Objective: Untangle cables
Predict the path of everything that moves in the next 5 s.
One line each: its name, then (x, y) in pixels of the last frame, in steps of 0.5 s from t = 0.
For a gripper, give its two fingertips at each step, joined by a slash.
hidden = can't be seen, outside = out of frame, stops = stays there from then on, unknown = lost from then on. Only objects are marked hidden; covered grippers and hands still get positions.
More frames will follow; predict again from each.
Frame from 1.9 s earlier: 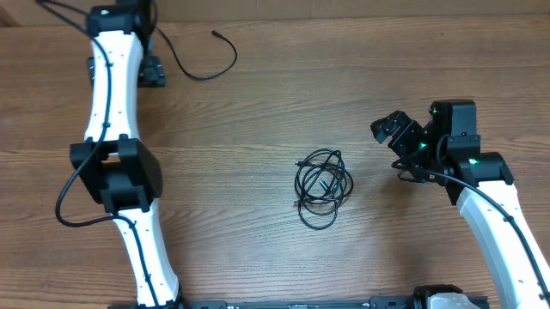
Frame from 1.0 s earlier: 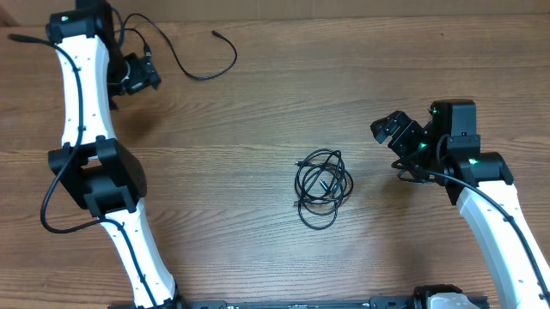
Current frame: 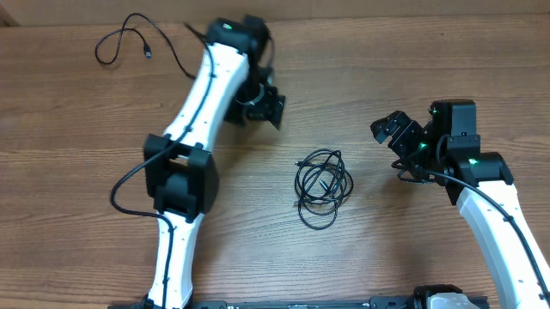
black cable with silver plug: (323, 185) (323, 185) (323, 185) (324, 183) (325, 181) (315, 154) (307, 131) (293, 142) (280, 148) stops
thin black cable: (323, 181) (323, 181) (323, 181) (323, 181) (323, 181) (318, 178) (313, 173) stops
robot's left gripper: (245, 126)/(278, 127) (281, 148)/(311, 162) (295, 144)/(318, 157) (303, 144)/(315, 150) (305, 137)/(305, 137) (292, 83)/(293, 83) (284, 66)/(284, 66) (241, 90)/(249, 88) (270, 108)/(291, 108) (275, 127)/(311, 131) (270, 170)/(300, 180)

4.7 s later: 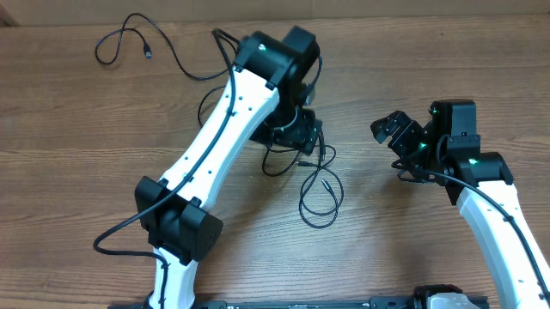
black cable with silver plug: (280, 148) (280, 148) (280, 148) (282, 146) (295, 139) (302, 139) (297, 137) (308, 65) (307, 65) (304, 70) (298, 58)
thin black cable: (310, 173) (310, 173) (310, 173) (313, 171) (319, 156) (315, 147) (311, 146) (294, 116) (295, 118) (297, 120) (284, 114)
robot's left gripper: (273, 147)/(309, 154) (274, 170)/(301, 181) (286, 163)/(304, 172) (293, 167)/(294, 167) (329, 136)/(329, 136) (302, 128)/(302, 128) (340, 127)/(340, 127) (306, 14)/(306, 14) (312, 18)/(312, 18) outside outside

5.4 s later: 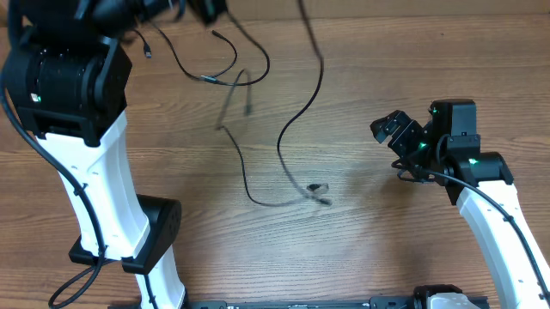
black cable with silver plug: (286, 64) (266, 60) (291, 83) (315, 107) (299, 106) (284, 102) (288, 107) (239, 116) (284, 129) (298, 141) (276, 154)
thin black cable: (256, 154) (262, 185) (269, 181) (276, 178) (274, 168) (273, 165) (277, 167) (258, 169) (278, 172) (291, 173) (292, 173)
robot's left gripper: outside outside outside (348, 52)/(348, 51) (283, 19)/(283, 19) (309, 27)/(309, 27) (262, 34)/(262, 34) (257, 39)/(257, 39) (352, 79)/(352, 79) (281, 65)/(281, 65) (304, 112)/(304, 112)

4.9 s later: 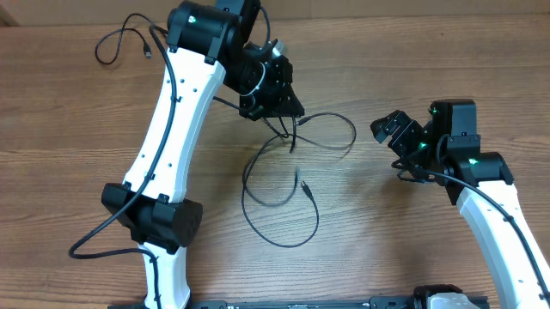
black cable with silver plug: (275, 149) (278, 162) (282, 158) (286, 154) (288, 153) (288, 153) (288, 153) (287, 153) (285, 154) (290, 155) (311, 161)
robot's left gripper: (302, 112)/(303, 112) (314, 104)/(314, 103) (313, 75)/(313, 75) (286, 87)/(286, 86) (278, 93)/(278, 93) (280, 94)/(280, 94) (280, 94)/(280, 94) (280, 95)/(280, 95) (282, 97)/(283, 96) (287, 104)/(287, 104) (349, 122)/(349, 122)
robot's right gripper: (374, 127)/(402, 154) (374, 127)/(402, 154) (374, 127)/(402, 154) (374, 127)/(402, 154) (365, 128)/(391, 154) (325, 145)/(353, 168) (316, 142)/(337, 166) (316, 142)/(326, 155) (318, 141)/(318, 141) (310, 92)/(310, 92) (298, 92)/(298, 92)

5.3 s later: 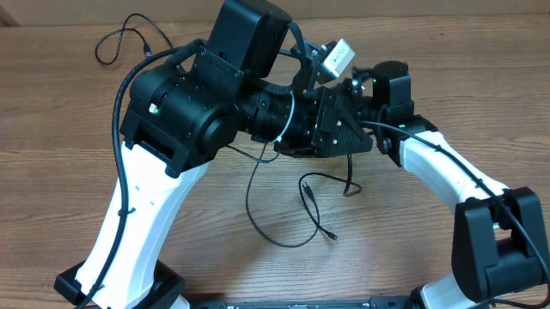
black cable with silver plug: (331, 167) (323, 160) (298, 142) (270, 93) (238, 59) (193, 90) (147, 121) (112, 142) (114, 146) (116, 150) (123, 157)
robot's left gripper: (369, 143)/(369, 143) (355, 128)/(355, 128) (293, 73)/(293, 72) (238, 4)/(238, 4) outside outside (101, 62)/(101, 62) (31, 92)/(31, 91) (80, 69)/(80, 69) (82, 91)/(83, 91) (103, 115)/(103, 115)
robot's right gripper: (307, 101)/(307, 101) (335, 115)/(335, 115) (345, 133)/(351, 143) (343, 149)/(365, 181) (349, 146)/(371, 177) stops

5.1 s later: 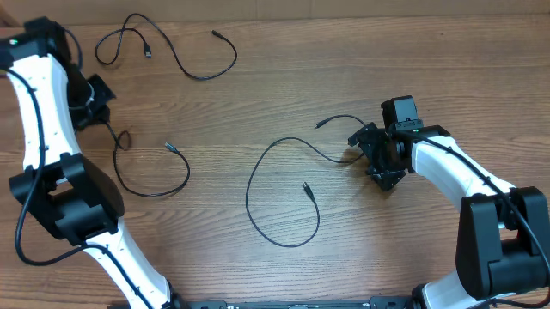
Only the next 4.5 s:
black cable with silver plug: (125, 159) (85, 153) (76, 150) (82, 150) (82, 150) (84, 149) (99, 140) (113, 132) (120, 130) (126, 130)
robot's left gripper: (108, 123)/(108, 123) (111, 143)/(114, 140) (110, 145)/(132, 127) (103, 130)/(124, 113) (127, 140)/(147, 131) (141, 145)/(159, 138) (152, 138)/(153, 138) (183, 108)/(183, 108) (181, 120)/(193, 120) (113, 135)/(139, 120)

